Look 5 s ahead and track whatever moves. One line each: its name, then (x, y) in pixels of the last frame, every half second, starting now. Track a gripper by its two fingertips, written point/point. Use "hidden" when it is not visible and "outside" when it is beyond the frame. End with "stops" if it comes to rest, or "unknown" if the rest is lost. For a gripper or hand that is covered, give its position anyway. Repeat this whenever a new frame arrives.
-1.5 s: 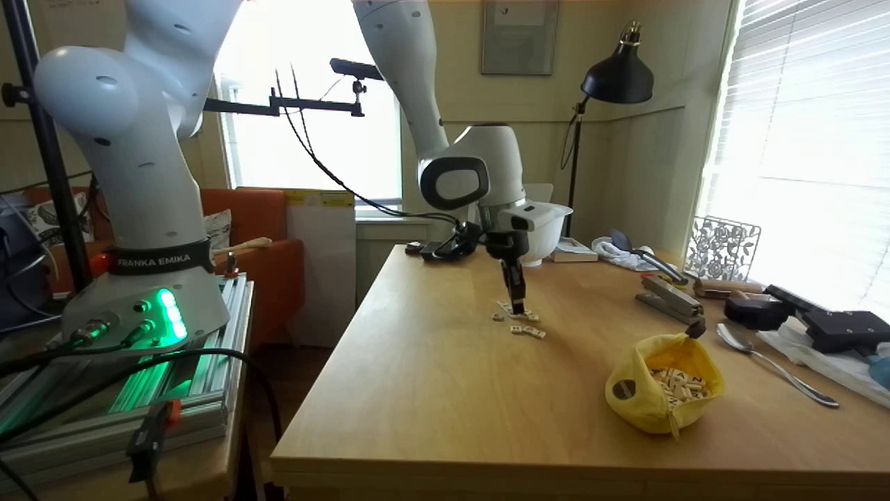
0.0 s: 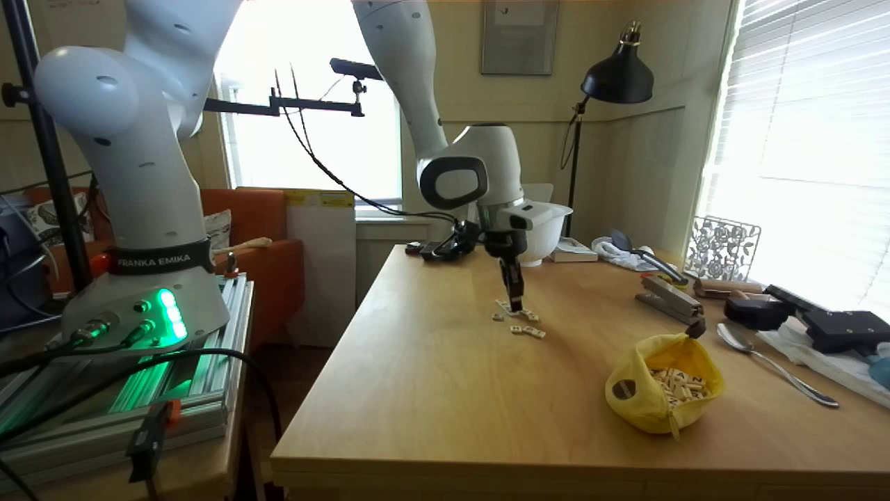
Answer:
cream letter tile: (533, 317) (533, 317) (533, 317) (533, 317) (533, 317) (533, 317) (544, 326) (555, 331) stops
cream letter tile: (526, 313) (526, 313) (526, 313) (526, 313) (526, 313) (526, 313) (537, 323) (542, 330) stops
gripper: (517, 308)/(517, 308) (523, 300)/(523, 299) (524, 298)/(524, 298) (526, 304)/(525, 304) (531, 309)/(531, 309) (532, 309)/(532, 309) (542, 319)/(542, 319) (548, 327)/(548, 327) (528, 306)/(528, 306) (496, 302)/(496, 302) (493, 303)/(493, 303)

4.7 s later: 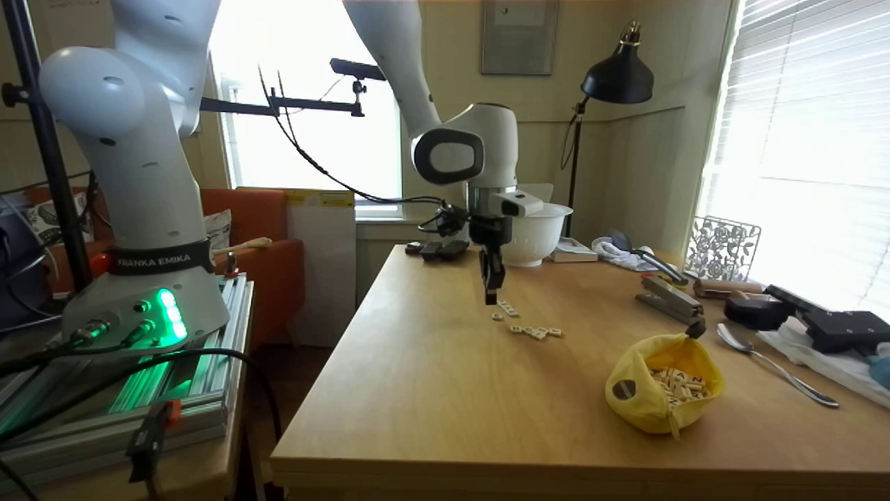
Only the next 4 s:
gripper: (492, 303)/(492, 303) (494, 306)/(493, 306) (498, 313)/(498, 313) (503, 317)/(503, 317) (518, 330)/(518, 330) (523, 313)/(523, 313) (511, 297)/(511, 297) (511, 296)/(506, 288) (513, 289)/(501, 273)

